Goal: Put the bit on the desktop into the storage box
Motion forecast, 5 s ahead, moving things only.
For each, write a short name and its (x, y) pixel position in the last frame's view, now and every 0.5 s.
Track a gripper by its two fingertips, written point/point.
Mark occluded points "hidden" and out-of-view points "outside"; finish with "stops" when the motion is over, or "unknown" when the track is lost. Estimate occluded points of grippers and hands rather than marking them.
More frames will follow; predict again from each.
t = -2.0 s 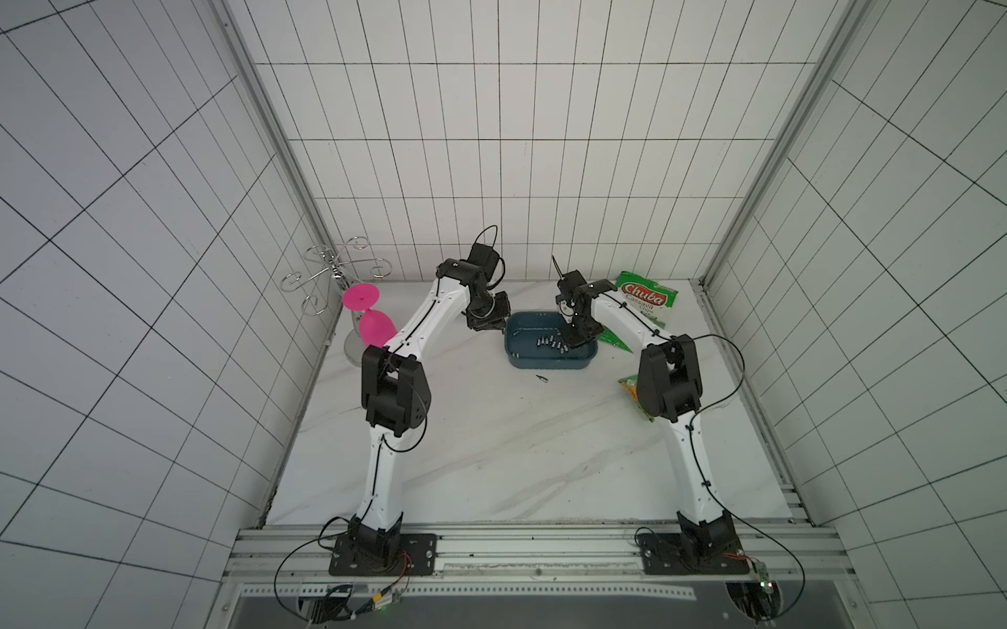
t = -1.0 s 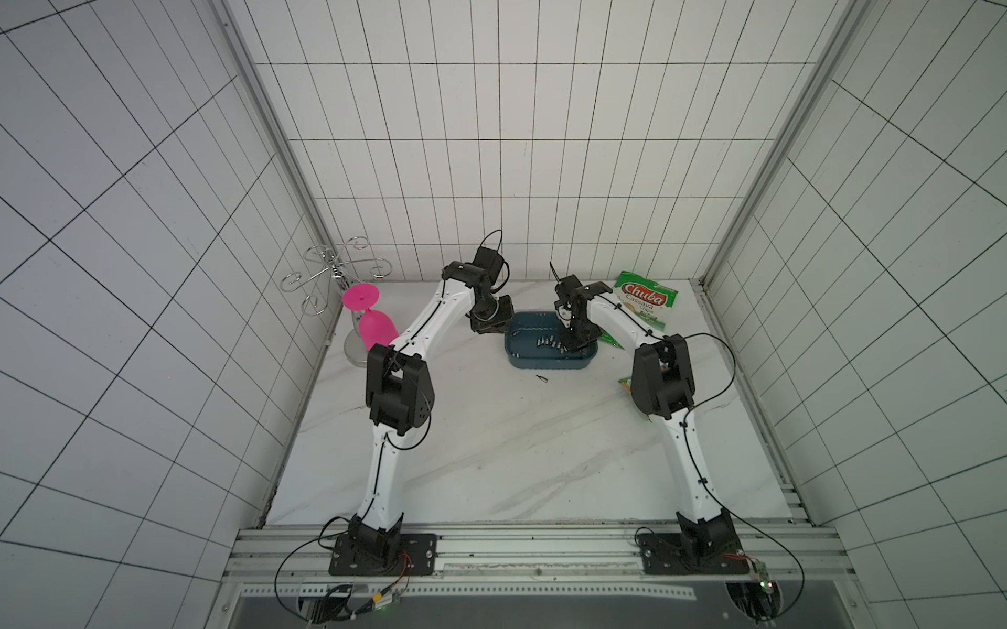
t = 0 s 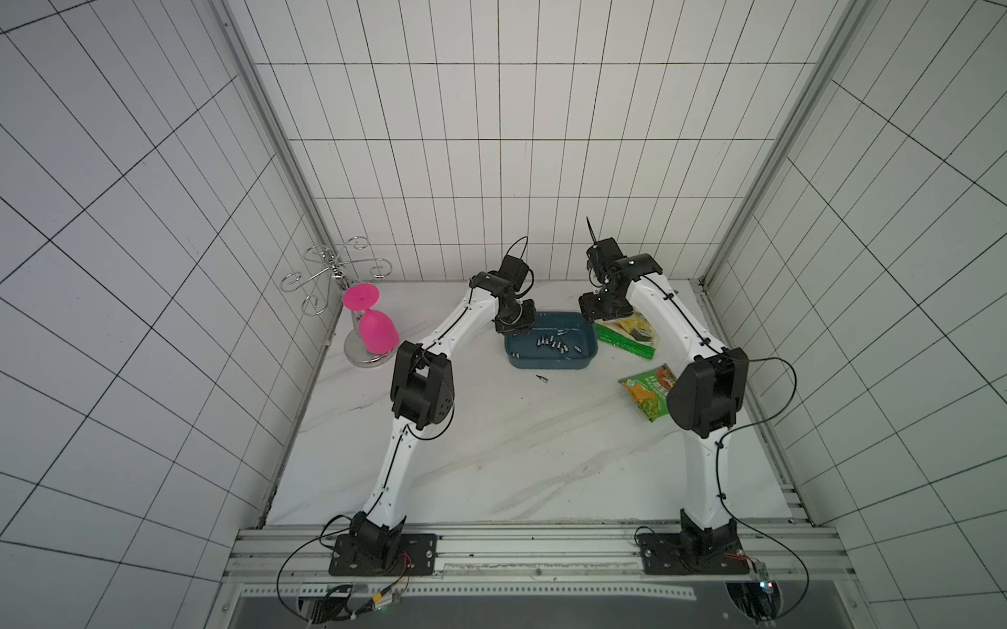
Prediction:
robot's left gripper: (528, 330)/(531, 329) (533, 332)/(535, 331) (529, 337)/(531, 337) (529, 341)/(531, 341) (523, 344)/(536, 342) (522, 325)/(539, 322) (474, 324)/(494, 317) (446, 373)/(467, 364) (437, 380)/(457, 370) stops
robot's right gripper: (588, 318)/(613, 313) (598, 324)/(625, 320) (597, 329)/(623, 326) (596, 332)/(622, 329) (593, 342)/(619, 339) (583, 358)/(608, 353) (551, 394)/(577, 386) (540, 392)/(566, 385) (535, 384)/(559, 378) (533, 380)/(552, 374) (534, 382)/(549, 377)

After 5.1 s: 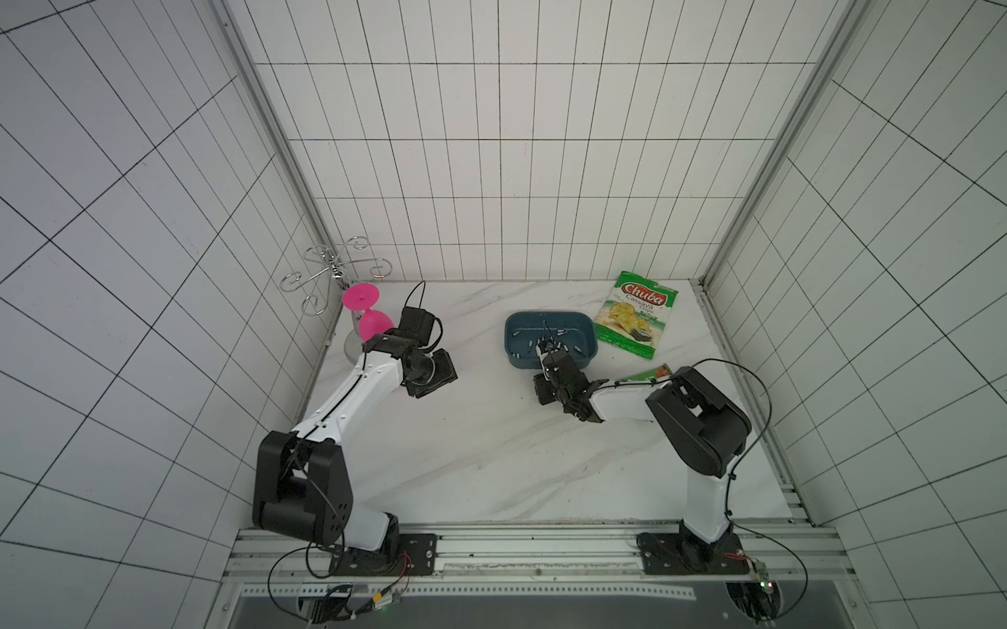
robot's left gripper: (435, 387)/(455, 376) (435, 388)/(454, 377) (435, 388)/(454, 377) (435, 387)/(454, 376) (435, 388)/(454, 377) (433, 390)/(453, 379) (431, 390)/(450, 379) (430, 391)/(450, 381) (428, 393)/(448, 382) (405, 378)/(440, 359) (386, 371)/(419, 351)
robot's right gripper: (535, 382)/(549, 377) (540, 382)/(543, 381) (539, 389)/(543, 388) (545, 387)/(549, 386) (551, 345)/(555, 344) (564, 335)/(567, 334) (566, 336)/(570, 335) (570, 342)/(573, 341) (566, 344)/(578, 340) (582, 318)/(617, 313) (645, 342)/(688, 346)

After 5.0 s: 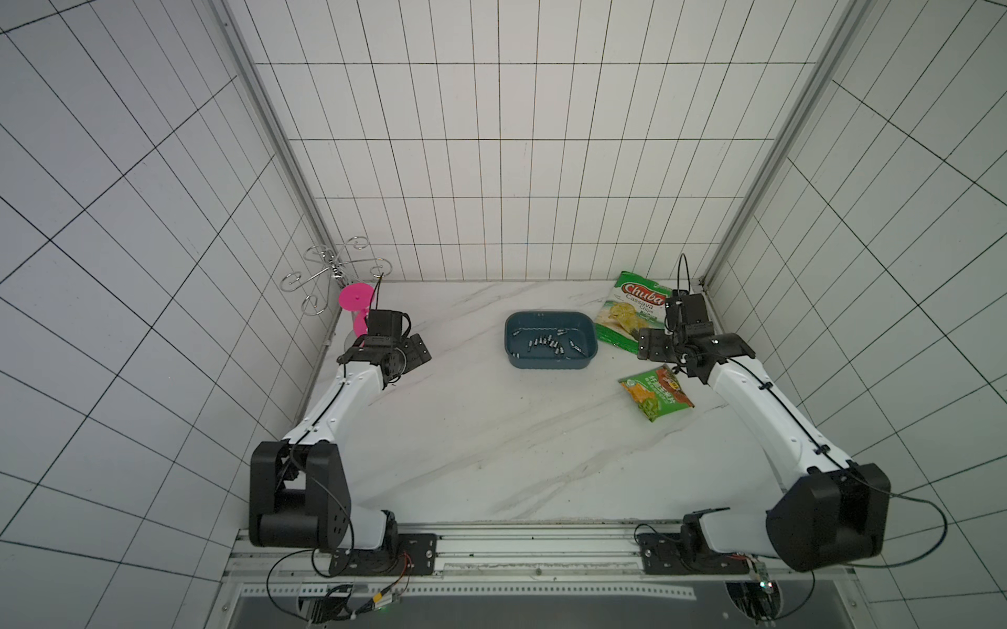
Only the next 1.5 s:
robot's right gripper: (645, 342)/(688, 346) (664, 362)/(705, 371) stops

